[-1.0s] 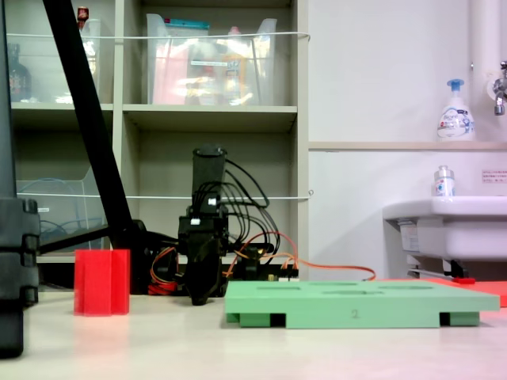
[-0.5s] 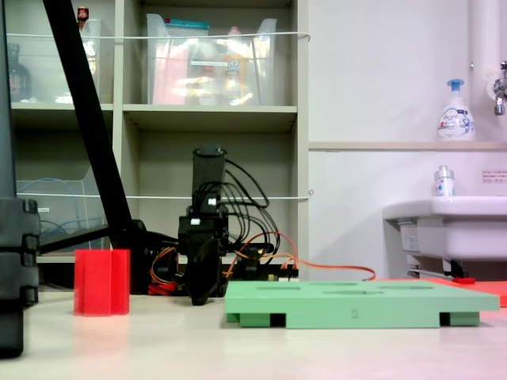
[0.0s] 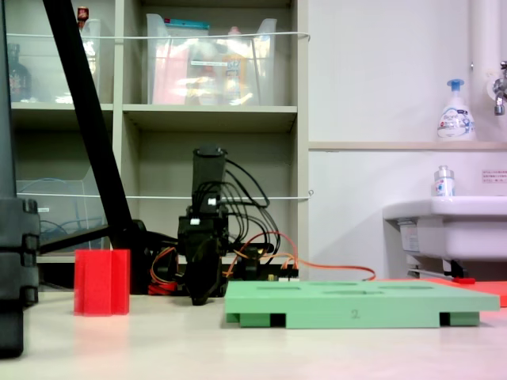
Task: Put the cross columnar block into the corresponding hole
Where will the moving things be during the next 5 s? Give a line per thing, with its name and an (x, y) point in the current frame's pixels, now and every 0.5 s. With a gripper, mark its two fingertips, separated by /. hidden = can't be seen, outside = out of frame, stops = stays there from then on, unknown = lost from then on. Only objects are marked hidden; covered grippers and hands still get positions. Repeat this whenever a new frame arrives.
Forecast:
red cross-shaped block: (102, 283) (102, 283) (102, 283) (102, 283) (102, 283) (102, 283) (103, 282) (104, 281) (129, 265) (196, 226) (266, 218)
gripper: (207, 340)/(205, 320) (185, 339)/(198, 321) (185, 270)/(199, 268) (170, 222)/(192, 212) (160, 234)/(173, 241) (153, 243)/(157, 256) (149, 257)/(148, 274) (148, 263)/(145, 279) (153, 250)/(150, 263) (169, 223)/(184, 222) (244, 215)/(298, 206)

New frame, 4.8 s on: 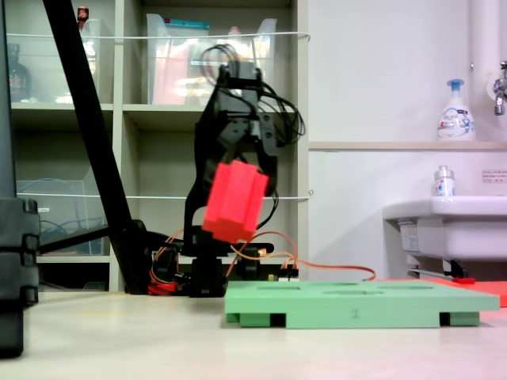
red cross-shaped block: (235, 203) (311, 241) (330, 235) (349, 251) (356, 256) (356, 264) (356, 275) (354, 284) stops
gripper: (203, 212)/(246, 207) (260, 235)/(316, 231) (277, 242)/(334, 230) (294, 258)/(352, 243) (299, 266)/(359, 250) (300, 272)/(360, 256) (301, 290)/(362, 277) (281, 288)/(351, 282) (248, 191)/(328, 160) (191, 165)/(203, 123) (189, 228)/(194, 208)

